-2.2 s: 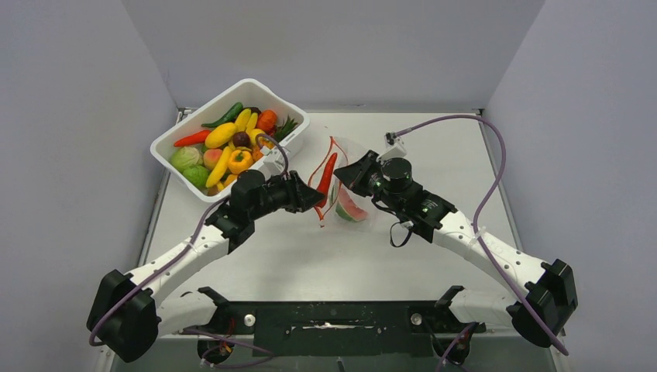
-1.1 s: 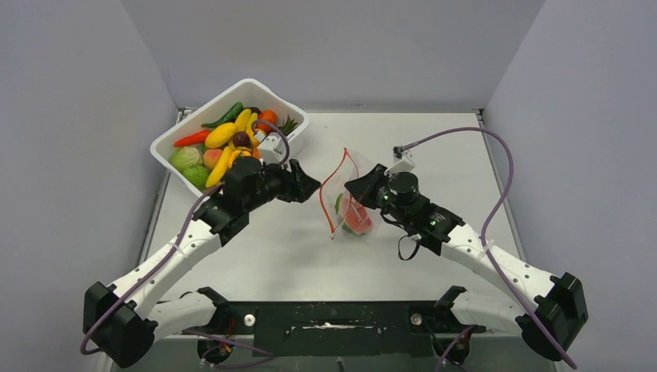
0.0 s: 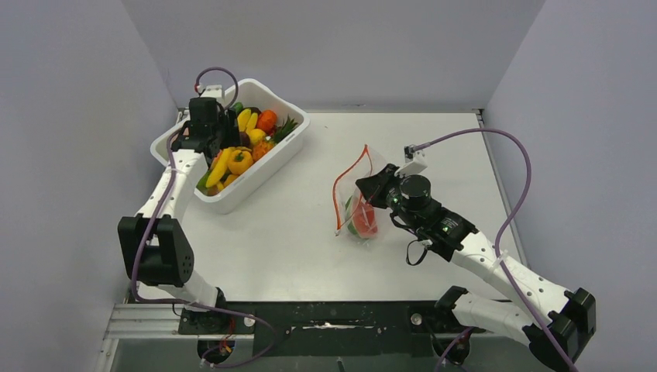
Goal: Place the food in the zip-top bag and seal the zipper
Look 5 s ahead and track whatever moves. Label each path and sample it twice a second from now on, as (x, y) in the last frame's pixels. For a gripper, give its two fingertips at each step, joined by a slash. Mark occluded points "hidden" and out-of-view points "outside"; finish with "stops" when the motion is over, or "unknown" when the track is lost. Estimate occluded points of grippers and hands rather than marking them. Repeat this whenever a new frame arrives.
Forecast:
clear zip-top bag with red zipper: (360, 194) (360, 194) (360, 194) (360, 194) (359, 195) (357, 195) (354, 196) (347, 192) (343, 190) stops
orange-red carrot: (365, 216) (365, 216) (365, 216) (365, 216) (365, 216) (364, 216) (362, 216) (353, 212) stops
watermelon slice: (361, 219) (361, 219) (361, 219) (361, 219) (361, 219) (360, 220) (359, 221) (348, 216) stops
yellow bell pepper: (239, 161) (239, 161) (239, 161) (240, 161) (243, 158) (246, 155) (262, 157) (301, 168) (315, 178) (319, 187) (320, 191)
robot's left gripper: (214, 138)/(235, 136) (224, 154)/(244, 153) (226, 156)/(247, 154) (231, 158)/(252, 156) (231, 157)/(250, 155) (233, 148)/(253, 147) (245, 149)/(264, 147) (290, 162)/(301, 163) (304, 170)/(314, 171) (305, 179)/(319, 181) (311, 184)/(324, 186)
robot's right gripper: (358, 181)/(360, 182) (358, 182)/(359, 182) (358, 181)/(359, 181) (357, 181)/(359, 181) (357, 181)/(359, 181) (356, 182)/(358, 182) (349, 183)/(351, 183) (341, 179)/(343, 180) (337, 178)/(339, 178) (332, 177)/(333, 178) (329, 180)/(331, 180)

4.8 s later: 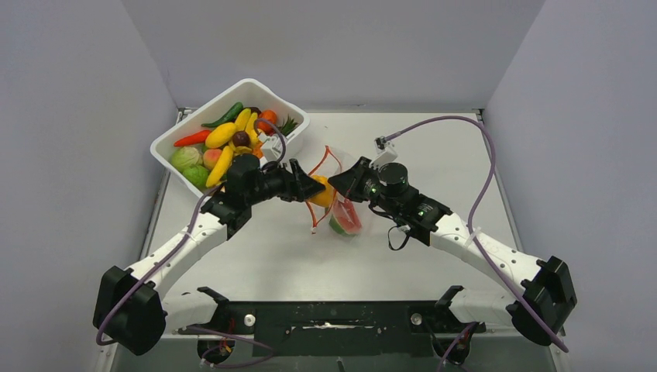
yellow bell pepper: (320, 191) (320, 193) (331, 203) (349, 215) (356, 214) stops
single yellow banana: (220, 166) (220, 166) (220, 166) (220, 166) hidden (221, 167) (222, 167) (223, 167) (222, 163) (222, 158) (229, 151)
robot's left gripper: (310, 184)/(324, 186) (308, 183)/(324, 186) (305, 178)/(322, 181) (288, 168)/(308, 171) (240, 149)/(258, 148) (212, 151)/(231, 147) (211, 159)/(225, 155) (218, 164)/(231, 161) (220, 163)/(231, 160) (218, 154)/(229, 152) (220, 138)/(232, 136)
robot's right gripper: (329, 180)/(331, 180) (329, 180)/(331, 180) (329, 180)/(331, 180) (335, 178)/(337, 178) (344, 179)/(346, 179) stops

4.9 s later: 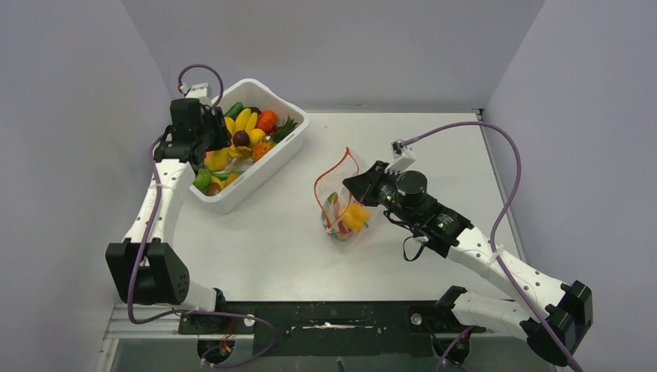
clear zip-top bag with red zipper: (345, 195) (341, 198) (338, 198) (336, 200) (335, 205) (335, 206) (339, 196) (337, 196) (332, 198) stops
watermelon slice: (337, 217) (335, 219) (333, 221) (331, 222) (331, 229) (332, 228) (337, 216) (335, 216) (332, 219) (330, 222) (331, 224)
single yellow banana: (224, 151) (258, 157) (291, 171) (317, 186) (317, 192) (319, 193) (321, 196) (320, 195) (319, 193) (319, 196) (333, 203)
robot's left gripper: (218, 138)/(230, 136) (259, 152)/(268, 152) (287, 166)/(291, 166) (315, 183)/(318, 183) (313, 188)/(318, 187) (315, 189)/(319, 188) (317, 191)/(320, 191) (319, 190)/(323, 188) (316, 184)/(322, 180) (314, 182)/(323, 176) (309, 177)/(322, 173)
robot's right gripper: (345, 181)/(346, 182) (340, 184)/(342, 184) (335, 184)/(337, 185) (333, 184)/(335, 184) (333, 184)/(335, 184) (336, 181)/(338, 181) (342, 177)/(344, 178) (335, 181)/(337, 181) (325, 187)/(327, 187) stops

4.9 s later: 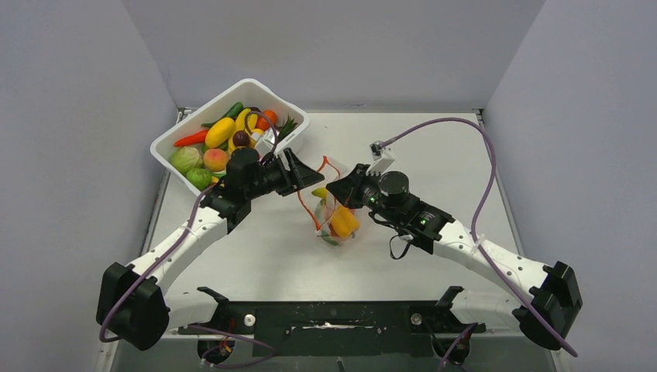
clear zip-top bag with red zipper: (331, 201) (341, 196) (342, 197) (344, 198) (345, 199) (345, 198) (343, 198) (341, 200) stops
single yellow banana: (332, 203) (341, 197) (342, 198) (343, 198) (344, 200) (344, 198) (341, 199) (338, 201) stops
dark purple plum: (240, 139) hidden hidden (240, 139) (240, 139) (240, 139) (248, 146) (259, 155) (281, 167) (309, 184) (320, 194)
robot's left gripper: (311, 181)/(323, 176) (276, 150)/(290, 149) (228, 145)/(244, 141) (223, 147)/(242, 142) (228, 142)/(247, 138) (234, 136)/(248, 133) (230, 130)/(246, 127) (239, 143)/(254, 141) (273, 163)/(283, 163) (305, 179)/(312, 180) (316, 192)/(325, 192)
robot's right gripper: (328, 186)/(329, 186) (342, 179)/(344, 179) (344, 180)/(346, 180) (345, 180)/(347, 180) (346, 181)/(348, 181) (347, 178)/(349, 178) (346, 179)/(348, 179) (343, 183)/(345, 183) (339, 184)/(340, 184) stops

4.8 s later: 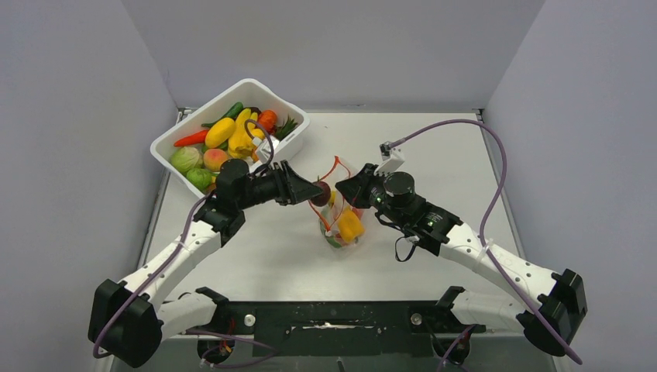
watermelon slice: (334, 226) (333, 226) (333, 226) (332, 225) (332, 228) (332, 227) (331, 226) (312, 218) (318, 219) (327, 222) (331, 222)
yellow bell pepper: (349, 226) (349, 226) (348, 225) (348, 224) (348, 228) (349, 226) (347, 224) (325, 213) (331, 223) (340, 229) (345, 230)
single yellow banana: (335, 204) (334, 204) (334, 204) (333, 204) (333, 205) (333, 203) (331, 201) (319, 197) (330, 204) hidden hidden
dark purple plum: (319, 193) (321, 196) (323, 198) (323, 200) (322, 204) (322, 204) (323, 206) (323, 206) (333, 213) (342, 217) (347, 216)
robot's left gripper: (314, 189)/(322, 189) (316, 196)/(326, 196) (317, 196)/(328, 195) (317, 193)/(330, 192) (312, 183)/(328, 183) (304, 190)/(318, 192) (310, 197)/(312, 198) (310, 183)/(311, 184) (305, 182)/(313, 183) (267, 154)/(288, 155) (215, 151)/(237, 147)
robot's right gripper: (337, 185)/(339, 185) (336, 184)/(338, 184) (336, 184)/(337, 185) (335, 183)/(337, 183) (337, 184)/(339, 185) (338, 184)/(340, 184) (335, 187)/(336, 187) (343, 186)/(345, 186) (346, 186)/(348, 186) (352, 188)/(354, 188) (356, 186)/(358, 186)

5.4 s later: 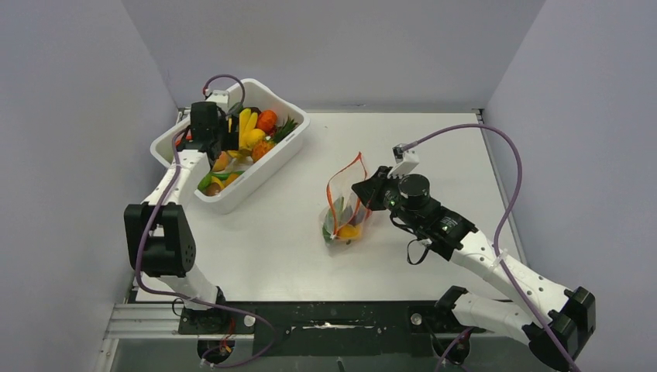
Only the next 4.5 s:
yellow oval mango: hidden hidden hidden hidden hidden (243, 139) (264, 149) (290, 163) (316, 176) (325, 186)
robot's left gripper: (206, 137)/(231, 139) (205, 127)/(229, 135) (204, 129)/(226, 137) (209, 129)/(229, 137) (215, 130)/(232, 136) (227, 128)/(245, 132) (238, 128)/(257, 129) (277, 160)/(290, 161) (311, 177)/(321, 180) (321, 188)/(330, 190)
robot's right gripper: (354, 186)/(356, 186) (352, 183)/(354, 183) (351, 182)/(353, 183) (352, 182)/(354, 182) (352, 182)/(354, 182) (353, 182)/(355, 182) (346, 182)/(348, 183) (346, 183)/(348, 183) (343, 182)/(345, 183) (340, 184)/(342, 184)

